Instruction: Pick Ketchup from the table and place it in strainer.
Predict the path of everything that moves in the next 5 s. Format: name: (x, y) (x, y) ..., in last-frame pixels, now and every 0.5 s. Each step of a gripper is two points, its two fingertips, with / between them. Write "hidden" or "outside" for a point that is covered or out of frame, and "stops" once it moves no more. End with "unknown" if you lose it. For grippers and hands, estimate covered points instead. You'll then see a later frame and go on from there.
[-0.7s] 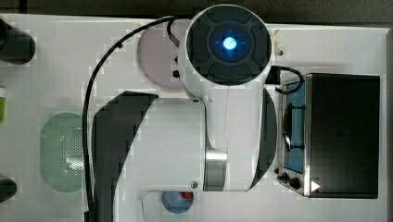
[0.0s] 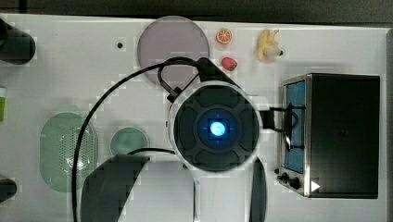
red ketchup bottle: hidden hidden hidden hidden (181, 128) (181, 126) (183, 127) (154, 134) (123, 142) (81, 146) (64, 149)
gripper: (217, 134)/(186, 105) (208, 122)/(176, 112) (203, 121)/(174, 124) (198, 126)/(173, 130) (197, 129)/(175, 133) (194, 125)/(177, 128) (199, 125)/(179, 129) (179, 114)/(156, 119) (129, 139)/(108, 141) (80, 145)/(59, 146) (68, 154)/(48, 153)

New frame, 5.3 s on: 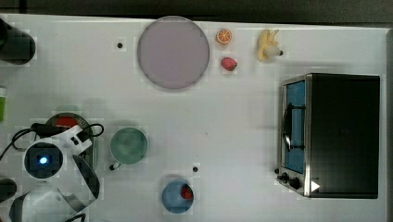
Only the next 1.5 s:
gripper: (77, 151)/(51, 148) (87, 142)/(57, 136) (133, 118)/(101, 104) (204, 132)/(177, 103)

